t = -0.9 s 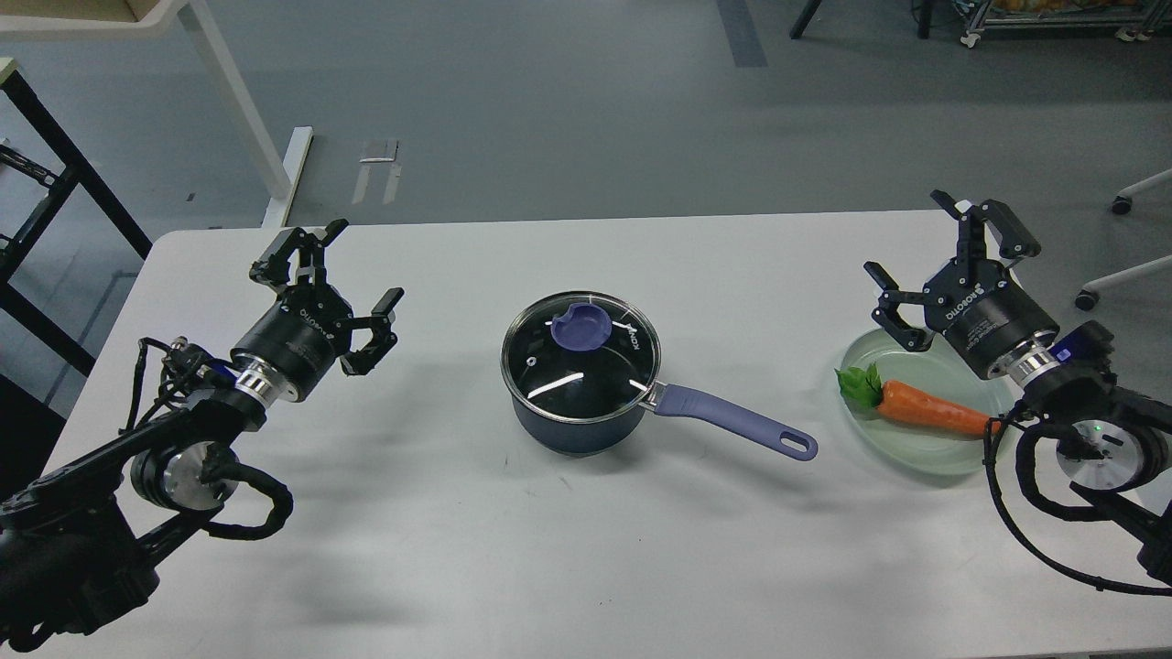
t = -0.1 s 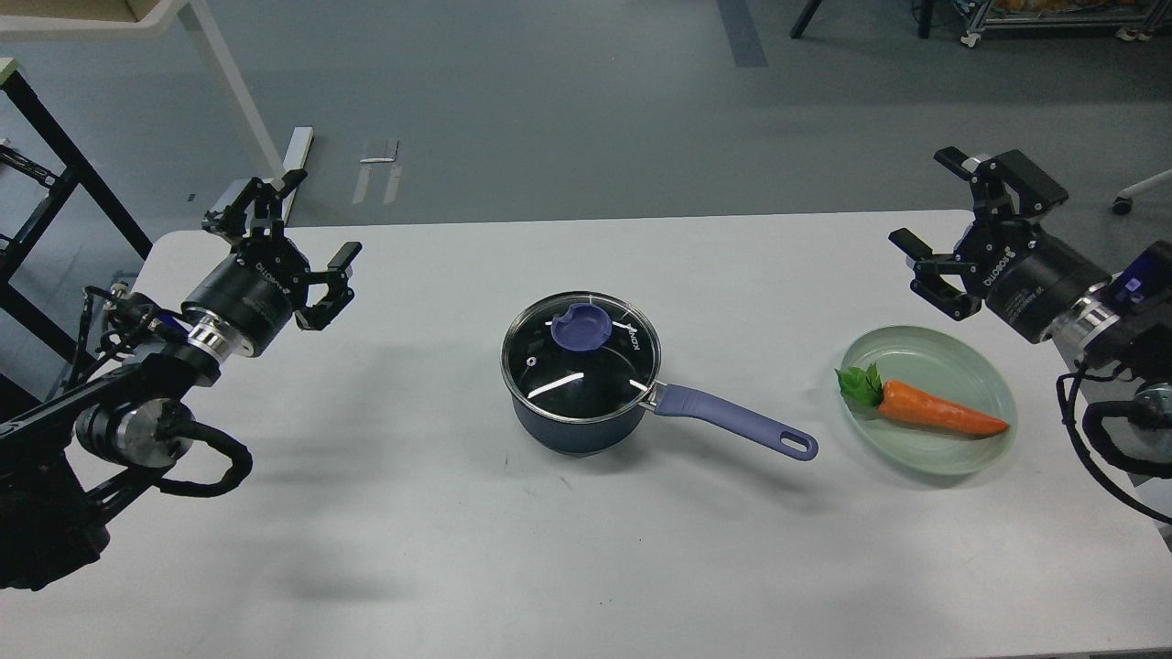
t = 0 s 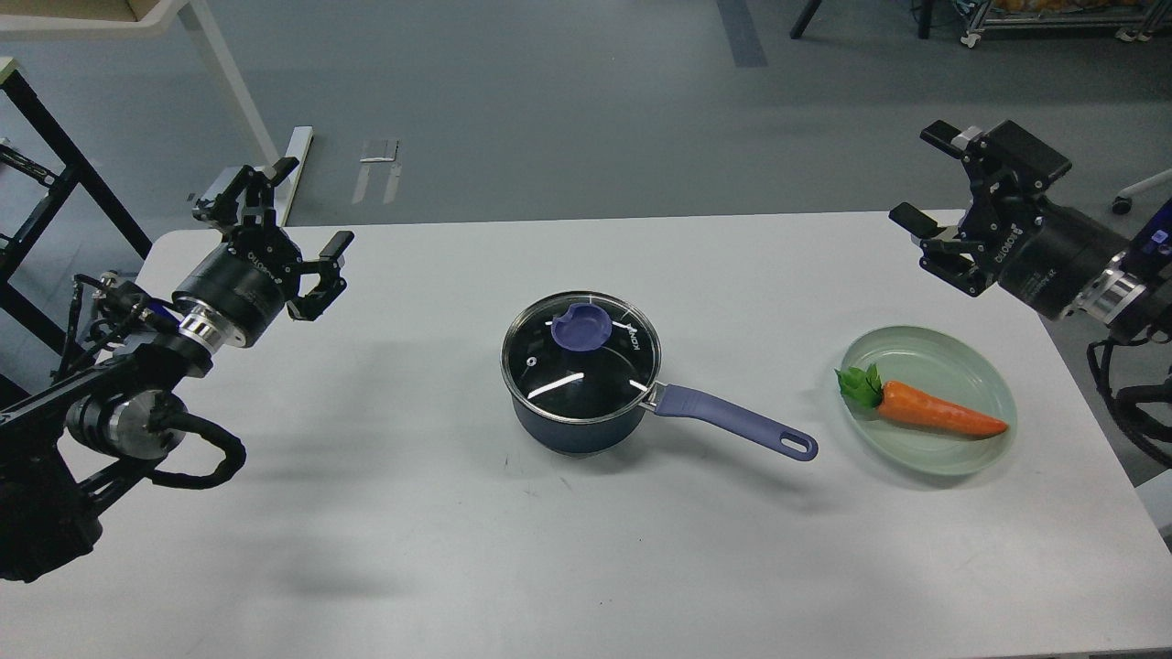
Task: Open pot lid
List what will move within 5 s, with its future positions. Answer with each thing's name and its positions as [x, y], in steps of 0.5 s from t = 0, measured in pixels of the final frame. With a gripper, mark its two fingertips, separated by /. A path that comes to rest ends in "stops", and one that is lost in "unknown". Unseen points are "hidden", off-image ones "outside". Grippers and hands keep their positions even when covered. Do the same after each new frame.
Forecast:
robot's left gripper: [287, 161]/[340, 229] [284, 141]/[340, 209] [277, 137]/[334, 206] [282, 139]/[338, 207] [282, 135]/[339, 203] [326, 133]/[366, 204] [539, 194]/[497, 182] [634, 338]/[606, 261] [630, 346]/[600, 276] [616, 354]/[585, 297] [609, 337]/[597, 315]
robot's right gripper: [925, 131]/[894, 207] [764, 320]/[802, 299] [744, 443]/[773, 386] [757, 449]/[778, 410] [749, 445]/[761, 422] stops

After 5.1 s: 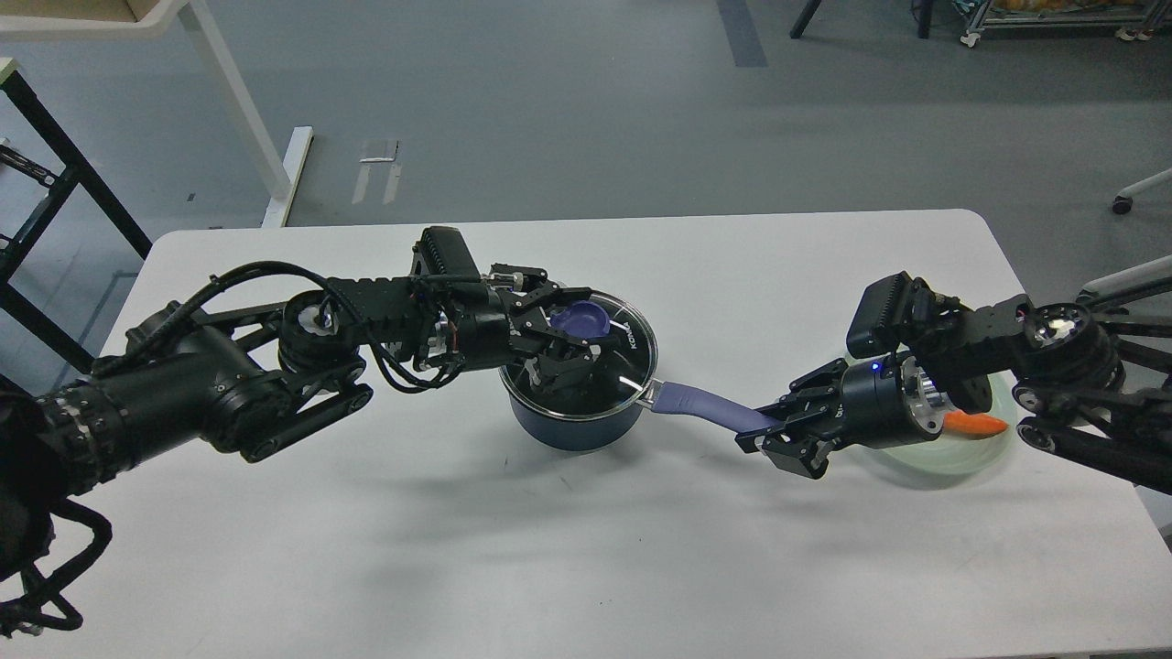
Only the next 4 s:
glass lid with blue knob: [579, 353] [412, 293] [319, 392] [301, 416] [297, 427] stops
robot's left gripper: [611, 333]/[598, 311] [453, 256]/[437, 235] [346, 359]/[327, 340] [318, 398]/[295, 375] [321, 415]/[276, 372] [340, 366]/[288, 326] [280, 147]/[280, 210] [272, 121]/[306, 195] [279, 154]/[323, 223]
robot's right gripper: [742, 444]/[752, 423] [746, 442]/[757, 421] [747, 441]/[757, 420] [745, 442]/[755, 422] [745, 443]/[755, 422] [744, 444]/[755, 422] [742, 459]/[770, 402] [750, 283]/[793, 265] [899, 89]/[874, 167]

